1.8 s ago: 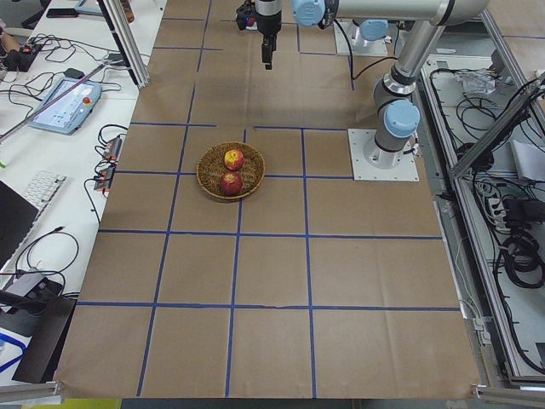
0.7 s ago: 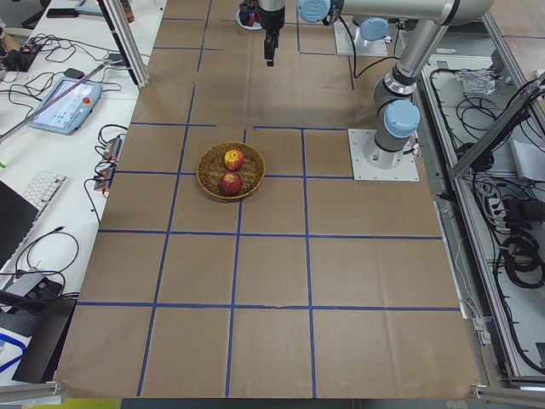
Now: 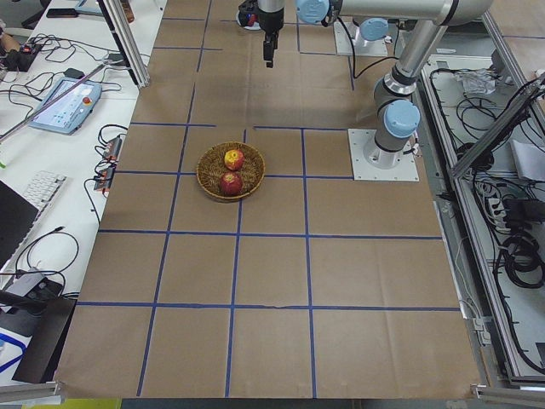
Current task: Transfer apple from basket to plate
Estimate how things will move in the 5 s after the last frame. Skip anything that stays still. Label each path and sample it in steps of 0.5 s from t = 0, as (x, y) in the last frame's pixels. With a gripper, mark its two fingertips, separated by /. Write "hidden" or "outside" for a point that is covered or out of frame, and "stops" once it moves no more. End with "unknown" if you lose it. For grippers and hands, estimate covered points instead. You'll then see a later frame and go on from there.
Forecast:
red-yellow apple: (234, 159) (234, 159) (234, 159) (234, 159) (234, 159) (234, 159) (234, 159) (234, 159) (233, 159) (235, 144) (239, 117)
robot's left gripper: (270, 67)/(274, 50) (266, 70)/(271, 53) (243, 96)/(249, 78) (231, 127)/(240, 109) (223, 152)/(233, 135) (224, 163)/(234, 146) (224, 167)/(234, 150) (231, 169)/(240, 152) (233, 168)/(240, 154) (232, 160)/(236, 150) (234, 126)/(236, 116)

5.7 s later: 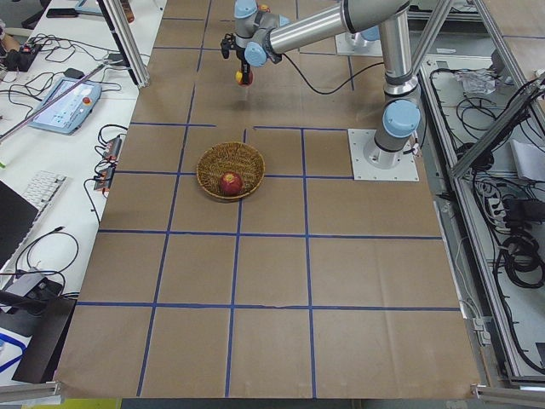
robot's left gripper: (246, 85)/(246, 77) (250, 84)/(250, 76) (250, 85)/(250, 78) (250, 86)/(250, 76) (248, 77)/(247, 63) (251, 59)/(252, 43) (265, 53)/(267, 37) (273, 55)/(276, 38) (275, 59)/(280, 43) (273, 68)/(278, 50) (273, 68)/(278, 50)
robot's right gripper: outside outside outside outside outside outside outside (256, 24)/(258, 12) (248, 60)/(252, 48) (247, 82)/(250, 69) (250, 88)/(253, 77)

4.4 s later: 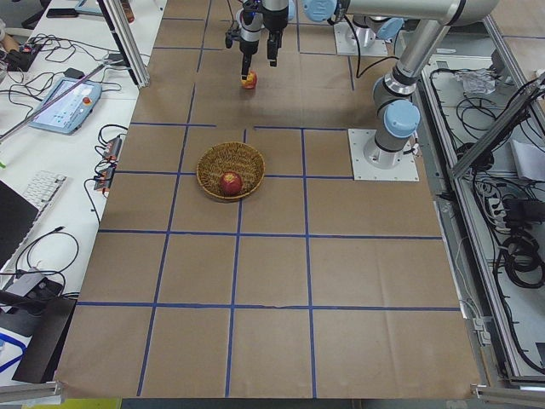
red-yellow apple: (249, 80) (248, 80) (247, 78) (244, 58) (242, 47) hidden (250, 3) stops
robot's right gripper: (246, 78)/(249, 65) (250, 88)/(253, 75) (249, 86)/(250, 77) (243, 70)/(246, 61) (248, 30)/(249, 22) (255, 7)/outside outside (258, 5)/outside (257, 7)/(256, 0) (255, 5)/outside outside

